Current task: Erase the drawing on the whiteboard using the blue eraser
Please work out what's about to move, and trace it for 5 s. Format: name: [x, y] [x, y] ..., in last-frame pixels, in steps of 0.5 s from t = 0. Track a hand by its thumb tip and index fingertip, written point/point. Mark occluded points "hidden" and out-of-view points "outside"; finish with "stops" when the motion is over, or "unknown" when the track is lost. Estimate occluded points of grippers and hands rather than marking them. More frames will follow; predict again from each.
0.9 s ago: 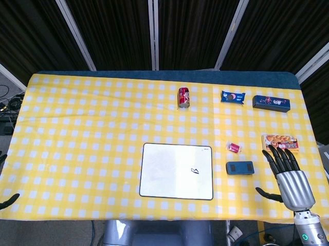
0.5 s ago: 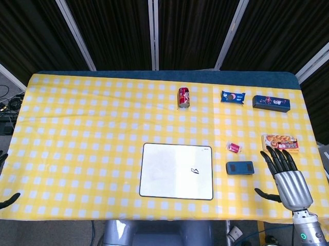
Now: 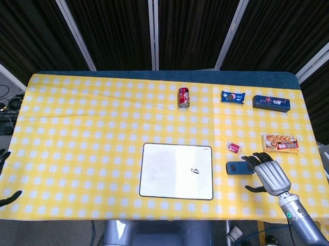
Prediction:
blue eraser: [240, 168] [240, 168] [240, 168] [230, 166] [209, 161] [202, 165] [197, 182] [197, 176] [201, 161] [194, 177] [195, 179]
right robot hand: [245, 187]/[242, 157] [237, 179]/[234, 157] [235, 175]/[233, 158] [226, 173]/[224, 157] [206, 170]/[201, 153] [198, 172]/[193, 156] [195, 191]/[187, 174] [194, 184]/[187, 168] [196, 168]/[192, 152] [189, 186]/[184, 169] [191, 187]/[185, 171]

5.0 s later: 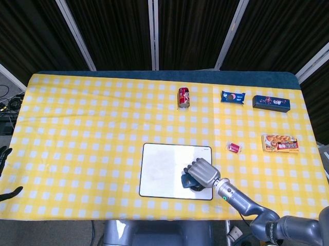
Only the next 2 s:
blue eraser: [195, 179] [210, 159] [229, 164] [233, 166] [230, 166]
right robot hand: [191, 187]/[185, 171] [205, 166]/[202, 149] [223, 171]/[222, 153] [230, 175]/[228, 149] [230, 177]/[226, 143]

